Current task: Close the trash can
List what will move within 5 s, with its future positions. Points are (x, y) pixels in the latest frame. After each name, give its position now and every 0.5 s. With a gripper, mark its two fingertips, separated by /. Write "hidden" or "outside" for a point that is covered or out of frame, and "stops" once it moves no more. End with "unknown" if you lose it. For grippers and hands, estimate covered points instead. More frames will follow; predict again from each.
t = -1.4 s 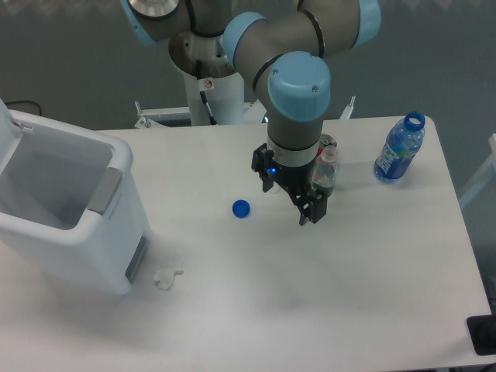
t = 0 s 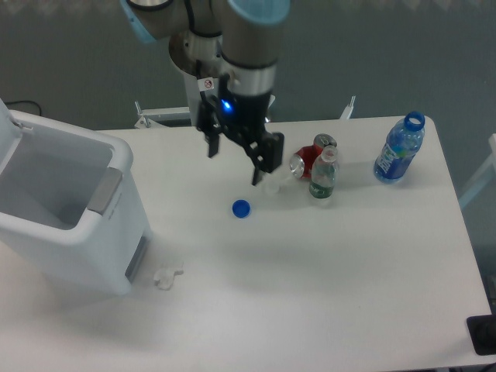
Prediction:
white trash can lid: (6, 138) (6, 138) (6, 138) (6, 138) (6, 138) (6, 138) (6, 138) (6, 138) (6, 130) (7, 126) (14, 143)
gripper: (256, 181)/(216, 155) (162, 131)/(153, 126) (50, 101)/(50, 101) outside outside outside outside outside outside outside (26, 133)/(26, 133)

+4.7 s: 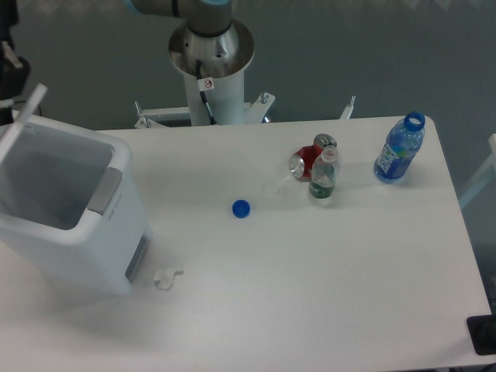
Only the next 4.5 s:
white trash can lid: (9, 135) (17, 149) (30, 160) (38, 167) (42, 170) stops
gripper: (4, 124)/(4, 124) (33, 137)/(33, 137) (54, 157)/(54, 157) (66, 175)/(66, 175) (80, 180)/(80, 180) (82, 186)/(82, 186) (81, 186)/(81, 186) (144, 191)/(93, 173) (258, 229)/(211, 210) (292, 266)/(255, 238)

